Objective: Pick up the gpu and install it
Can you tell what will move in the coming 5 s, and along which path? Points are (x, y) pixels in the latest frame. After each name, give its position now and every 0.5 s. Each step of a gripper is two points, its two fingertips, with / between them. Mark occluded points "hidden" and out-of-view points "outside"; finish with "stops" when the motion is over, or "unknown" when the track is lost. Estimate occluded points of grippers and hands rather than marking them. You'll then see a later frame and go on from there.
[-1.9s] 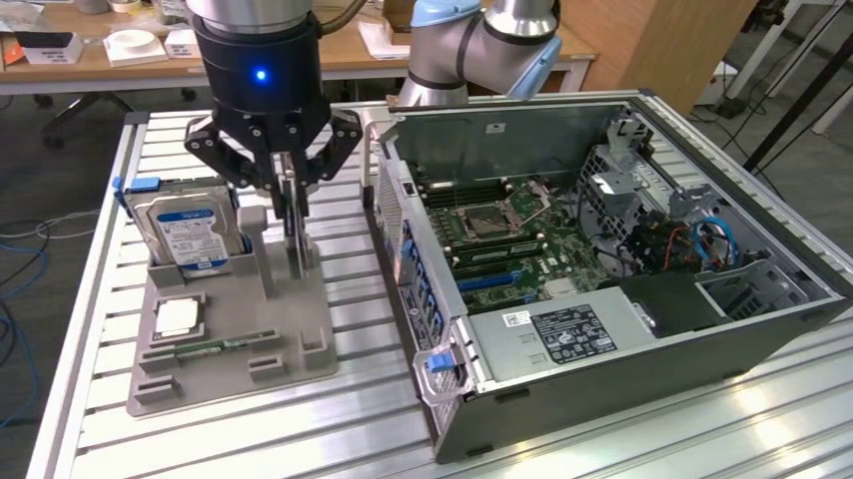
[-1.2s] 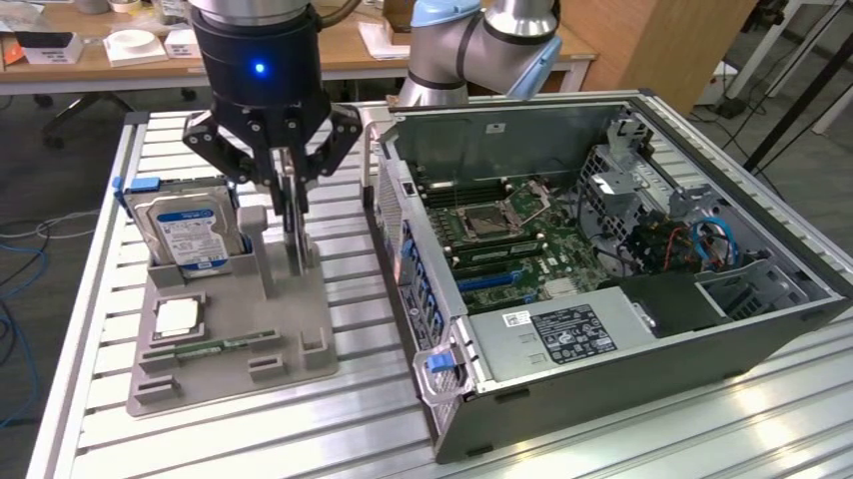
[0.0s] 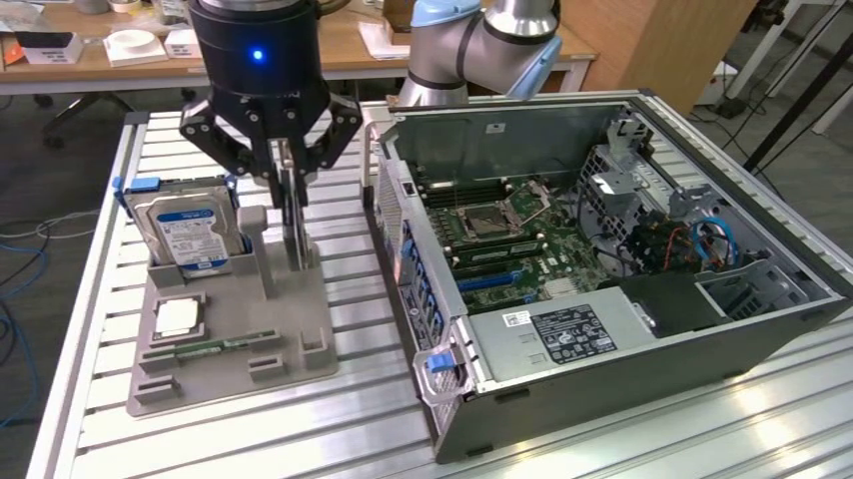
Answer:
graphics card: (291, 213) (291, 210) (291, 207) (291, 205) (289, 201) (289, 198) (288, 196) (288, 193) stops
black robot gripper: (277, 208)/(303, 205) (277, 205)/(303, 202) (277, 202)/(302, 199) (276, 200)/(301, 197) (276, 197)/(301, 194) (276, 194)/(301, 192) (275, 191)/(300, 188) (274, 188)/(300, 185) (274, 185)/(299, 183) stops

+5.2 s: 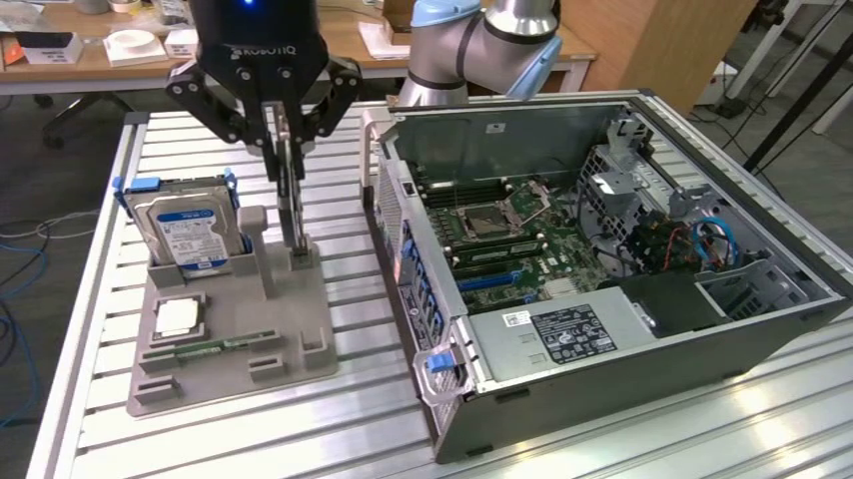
graphics card: (287, 186) (287, 184) (287, 182) (287, 180) (287, 180) (288, 180) (292, 179) (300, 178) (303, 178) stops
black robot gripper: (273, 180)/(299, 177) (272, 178)/(299, 175) (272, 175)/(298, 173) (272, 173)/(297, 170) (272, 173)/(297, 170) (273, 173)/(299, 170) (278, 173)/(303, 170) (285, 172)/(310, 169) (289, 172)/(314, 169) stops

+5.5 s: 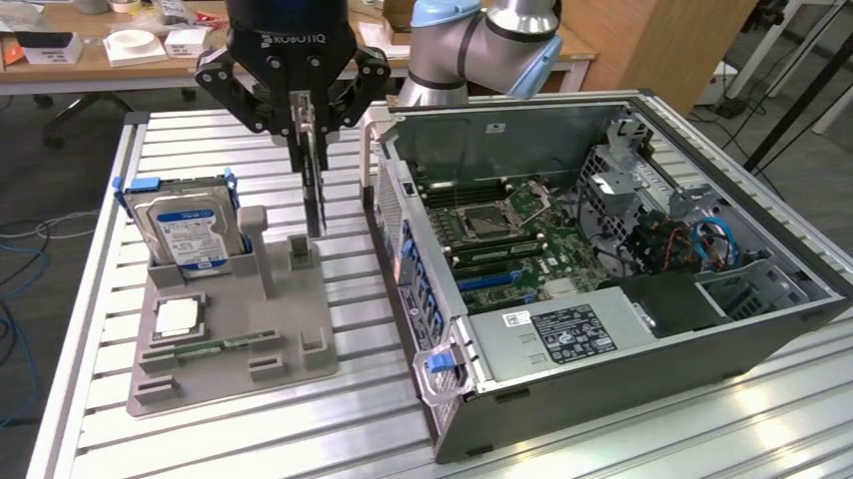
graphics card: (311, 178) (317, 177) (323, 177) (329, 176) (335, 176) (339, 175) (344, 175) (349, 175) (353, 174) (357, 174) (361, 173)
black robot gripper: (297, 172)/(323, 169) (304, 170)/(328, 168) (309, 170)/(334, 168) (314, 170)/(339, 167) (320, 169)/(345, 166) (325, 169)/(350, 166) (329, 168)/(354, 166) (334, 168)/(358, 165) (339, 168)/(363, 165) (343, 167)/(367, 165) (347, 167)/(371, 164)

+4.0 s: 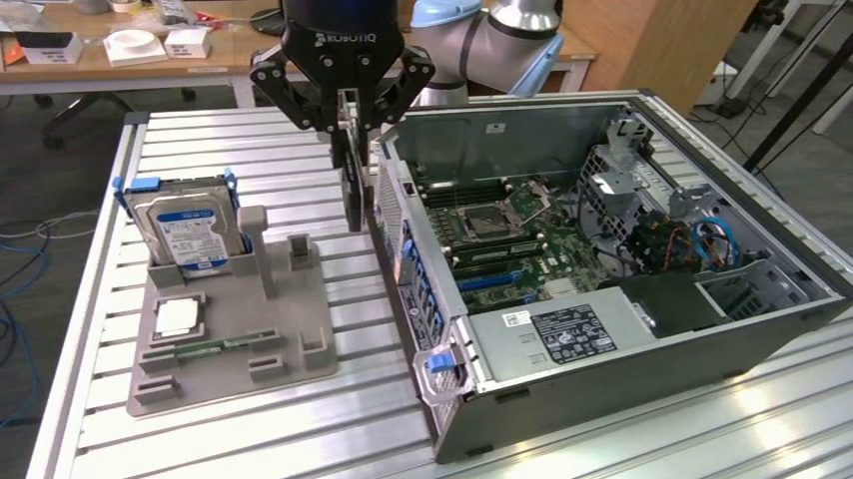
graphics card: (353, 174) (357, 174) (361, 173) (365, 173) (369, 173) (372, 172) (376, 172) (380, 172) (384, 172) (388, 172) (392, 171)
black robot gripper: (339, 168)/(363, 165) (343, 167)/(367, 165) (347, 167)/(371, 164) (350, 166)/(376, 164) (355, 166)/(379, 163) (359, 165)/(383, 163) (363, 165)/(386, 162) (367, 165)/(391, 162) (371, 164)/(395, 161) (375, 164)/(399, 161) (378, 164)/(402, 161)

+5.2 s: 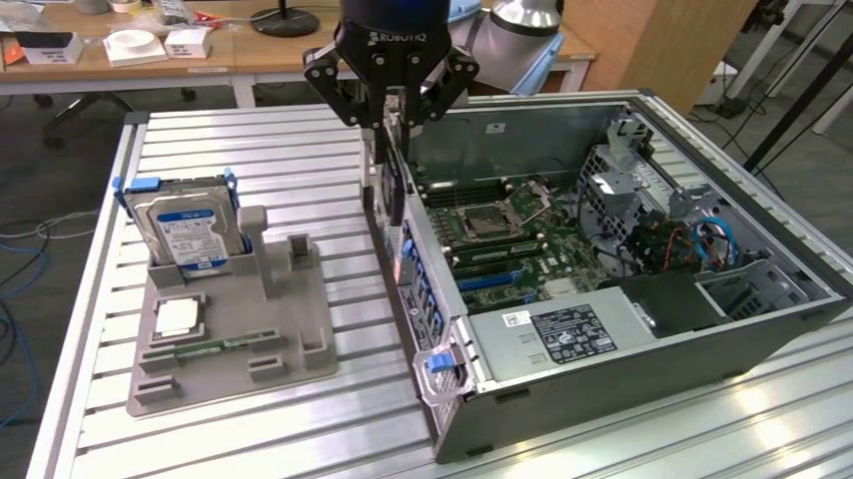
graphics card: (393, 170) (396, 170) (399, 170) (401, 170) (408, 169) (415, 169) (422, 168) (428, 168) (433, 167) (439, 166) (443, 166)
black robot gripper: (380, 164)/(404, 161) (383, 163)/(407, 160) (385, 162)/(409, 160) (388, 162)/(412, 160) (395, 162)/(419, 159) (402, 161)/(426, 159) (409, 161)/(433, 158) (414, 160)/(438, 158) (419, 159)/(443, 157) (424, 159)/(448, 156) (429, 158)/(453, 156)

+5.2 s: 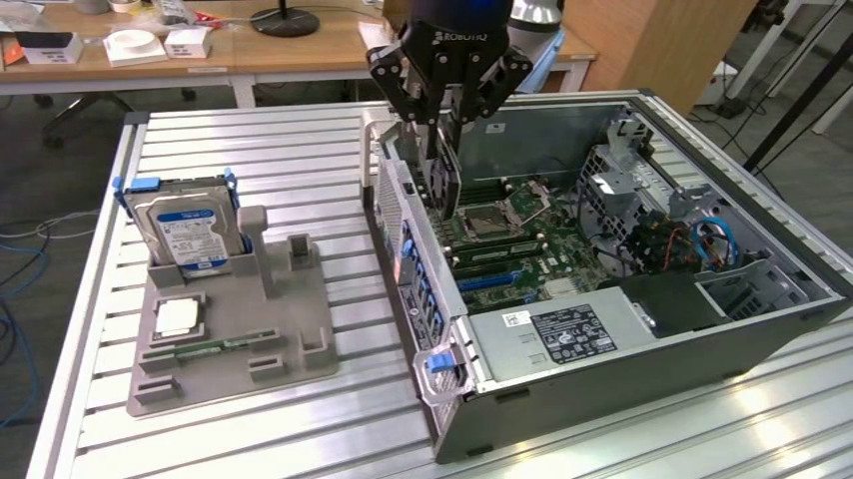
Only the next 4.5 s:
graphics card: (445, 166) (449, 165) (453, 165) (457, 165) (461, 165) (465, 165) (471, 164) (476, 163) (481, 163) (485, 162)
black robot gripper: (431, 158)/(454, 156) (435, 158)/(458, 156) (439, 158)/(461, 155) (442, 157)/(465, 155) (446, 157)/(469, 154) (450, 157)/(474, 154) (456, 156)/(479, 153) (461, 155)/(484, 153) (466, 155)/(489, 152) (471, 154)/(493, 152)

